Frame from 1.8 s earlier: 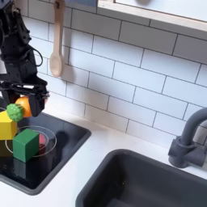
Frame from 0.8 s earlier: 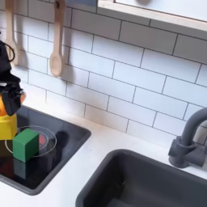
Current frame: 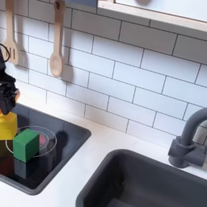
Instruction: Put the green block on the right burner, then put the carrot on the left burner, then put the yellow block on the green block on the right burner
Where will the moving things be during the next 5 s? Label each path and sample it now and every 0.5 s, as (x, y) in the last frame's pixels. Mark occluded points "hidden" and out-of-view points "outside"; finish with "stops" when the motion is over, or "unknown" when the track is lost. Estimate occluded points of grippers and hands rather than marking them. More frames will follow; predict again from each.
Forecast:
toy carrot: (2, 103) (3, 106) (3, 109) (3, 111) (3, 112) (3, 112) (3, 112) (3, 111) (3, 109) stops
gripper: outside outside outside outside outside outside (0, 111) (0, 111) outside outside outside

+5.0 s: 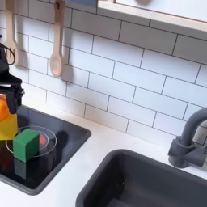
toy carrot: (3, 108) (3, 110) (3, 113) (3, 114) (5, 112) (7, 112) (8, 112) (2, 104) hidden hidden hidden
gripper: outside outside outside (2, 111) (3, 110) (9, 109) (14, 109) outside outside outside outside

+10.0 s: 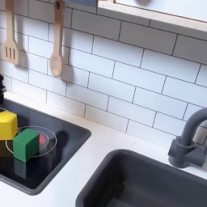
gripper: outside outside (4, 108) (12, 109) (12, 106) (6, 104) outside outside outside (4, 118) (2, 118)

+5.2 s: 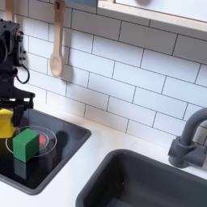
yellow block: (6, 124) (7, 122) (7, 114) (7, 112) (6, 114) (6, 117) (6, 121) (6, 124) stops
gripper: (3, 118) (3, 116) (5, 105) (3, 104) (2, 107) outside outside (1, 123) (4, 121) stops

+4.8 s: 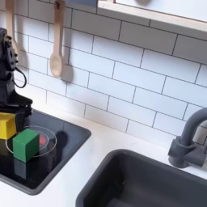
yellow block: (6, 125) (6, 125) (6, 125) (6, 125) (6, 125) (5, 125) (4, 125) (3, 126) (4, 122) (5, 117) (6, 115)
gripper: (4, 122) (1, 118) (2, 113) (4, 117) (4, 116) (0, 118) outside outside (2, 125) (3, 116) (5, 114)

